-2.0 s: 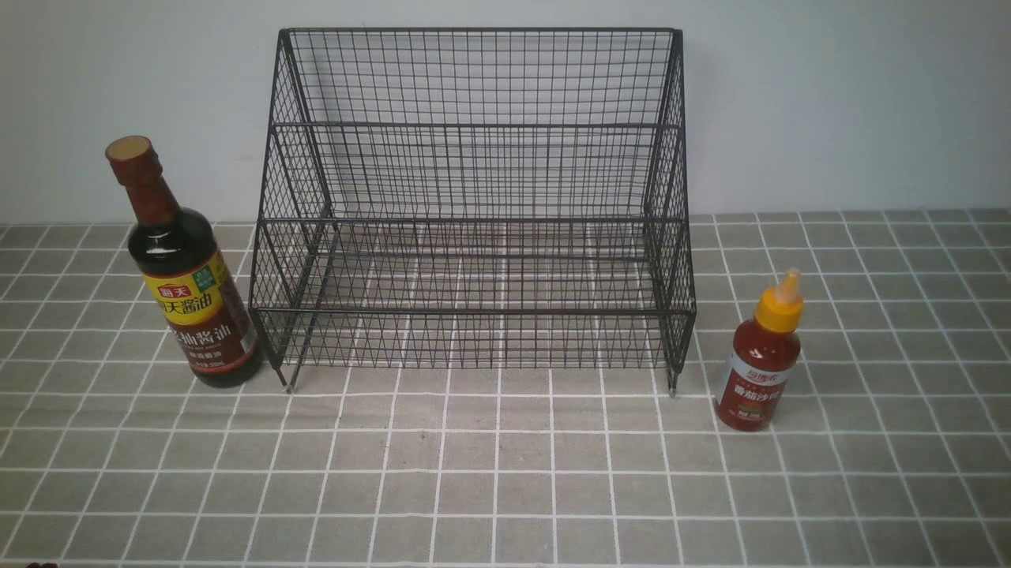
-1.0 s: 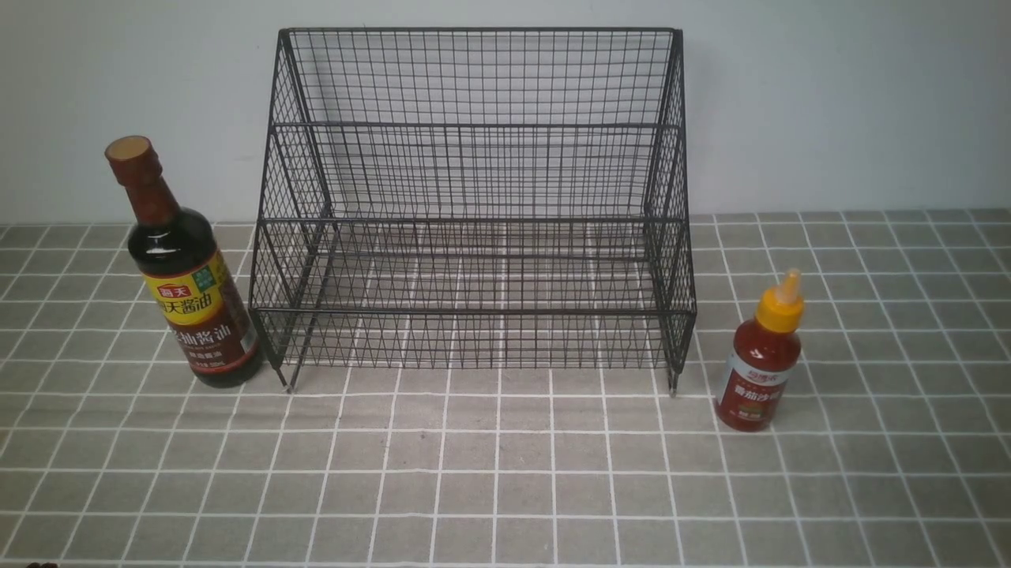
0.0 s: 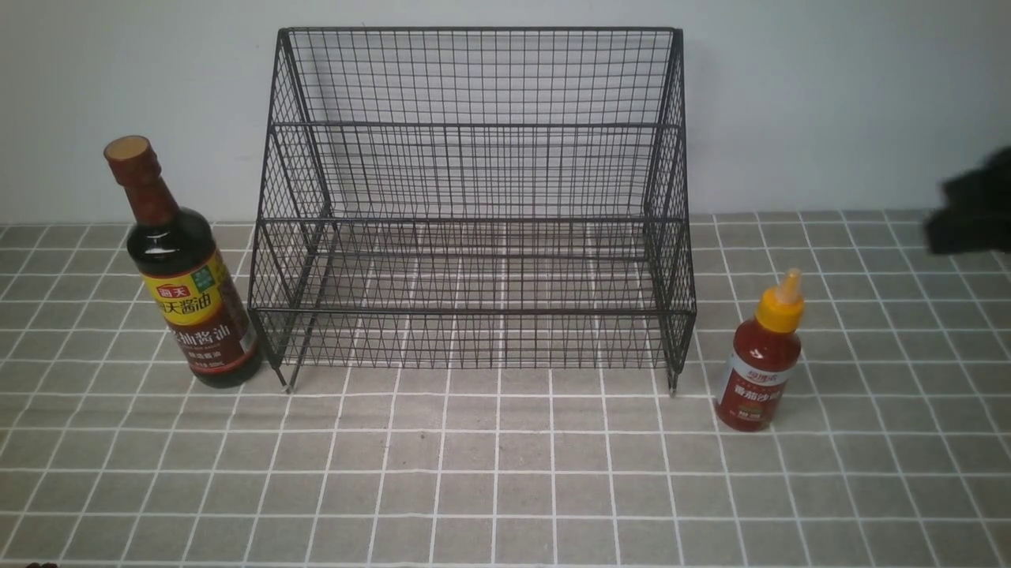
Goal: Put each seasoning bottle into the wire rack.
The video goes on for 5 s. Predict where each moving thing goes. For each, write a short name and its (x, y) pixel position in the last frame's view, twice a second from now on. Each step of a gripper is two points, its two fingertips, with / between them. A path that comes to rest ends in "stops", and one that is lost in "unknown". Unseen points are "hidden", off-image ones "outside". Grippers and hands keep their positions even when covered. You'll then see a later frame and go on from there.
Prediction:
red sauce bottle with yellow cap: (761, 358) (761, 358) (767, 350) (770, 302) (671, 224) (596, 170) (614, 210) (609, 234) (598, 255) (587, 275) (584, 279)
robot's right gripper: (939, 235)/(961, 232) (779, 271)/(853, 261) (747, 318)/(806, 310) (790, 208)/(828, 201) (619, 125)/(655, 113) (563, 124)/(598, 113) (588, 154)/(624, 139) (554, 155)/(591, 146) (560, 191)/(595, 182) (576, 264)/(617, 252) (594, 150)/(653, 135)

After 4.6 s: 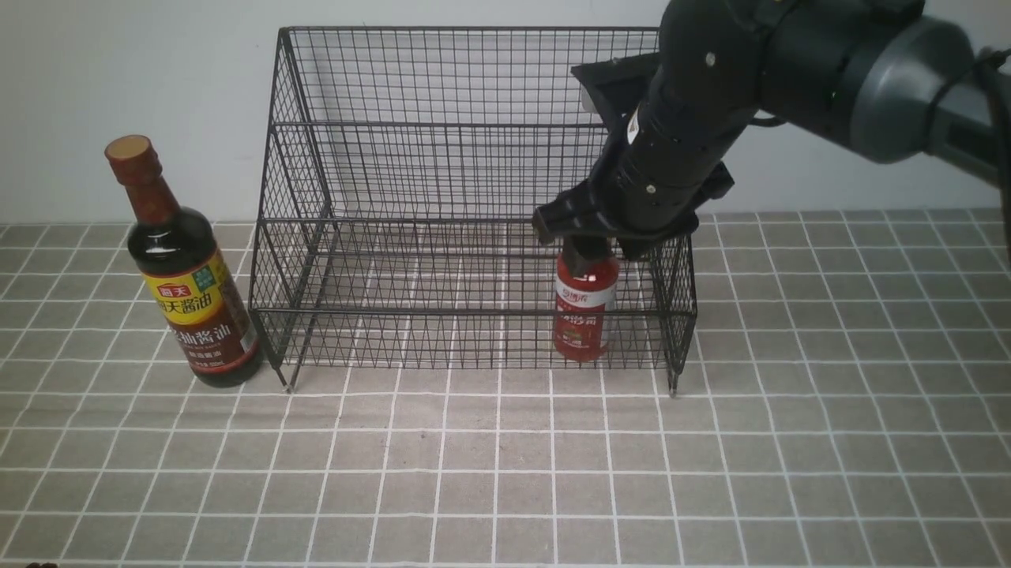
robot's right gripper: (573, 266)/(621, 252) (622, 73)/(677, 61) outside outside outside outside stops

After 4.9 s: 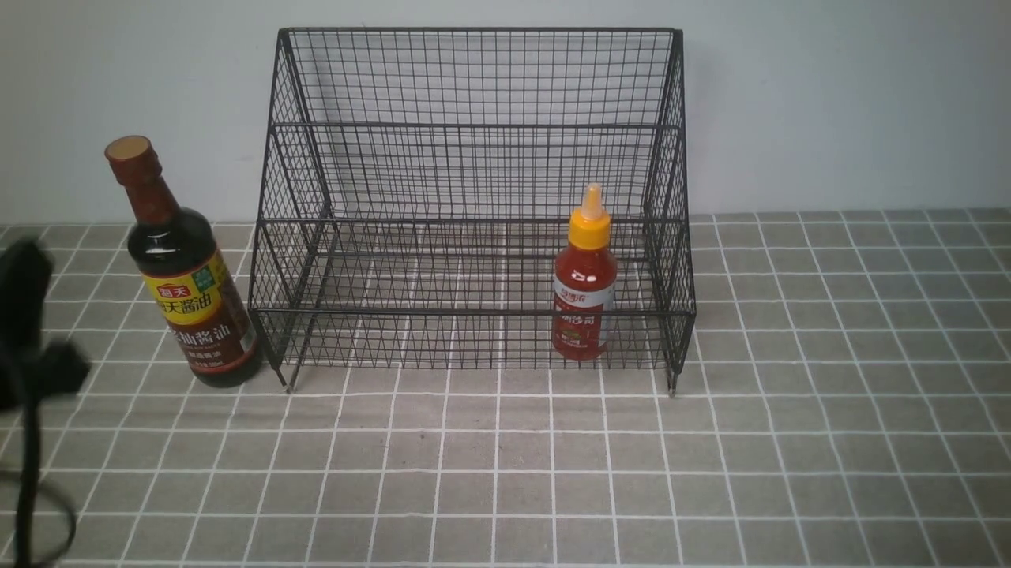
dark soy sauce bottle: (186, 271) (186, 271) (186, 271) (160, 260) (132, 218) (174, 98) (289, 90) (329, 144) (349, 183) stops
robot's left gripper: outside outside/(88, 57) (56, 131)/(141, 111) (92, 139)/(128, 130) (10, 19)/(58, 16) outside outside outside (304, 12)/(348, 12) outside (124, 201)/(124, 201)

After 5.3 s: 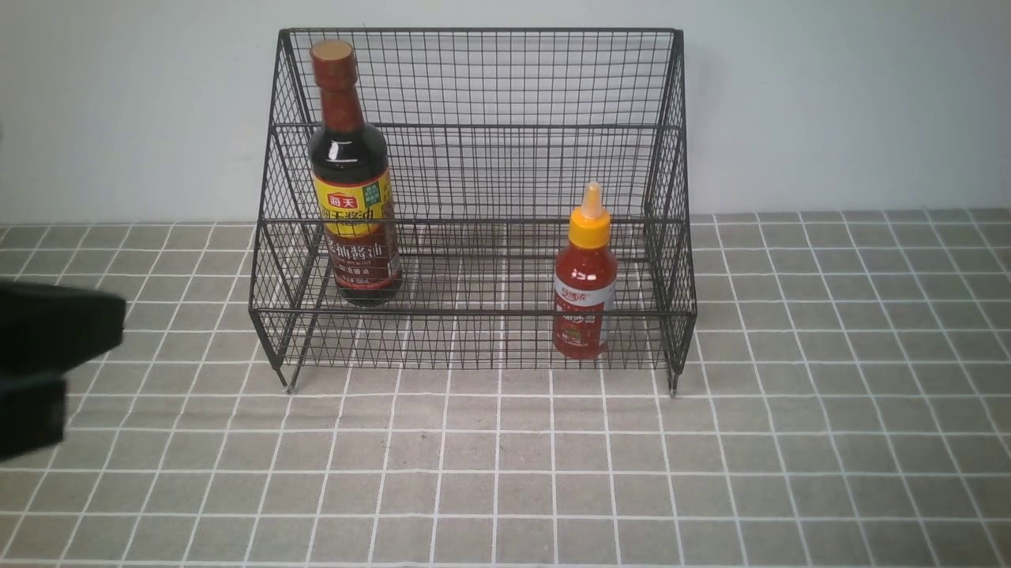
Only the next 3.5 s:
robot's left gripper: (65, 287)/(65, 287) outside outside outside stops

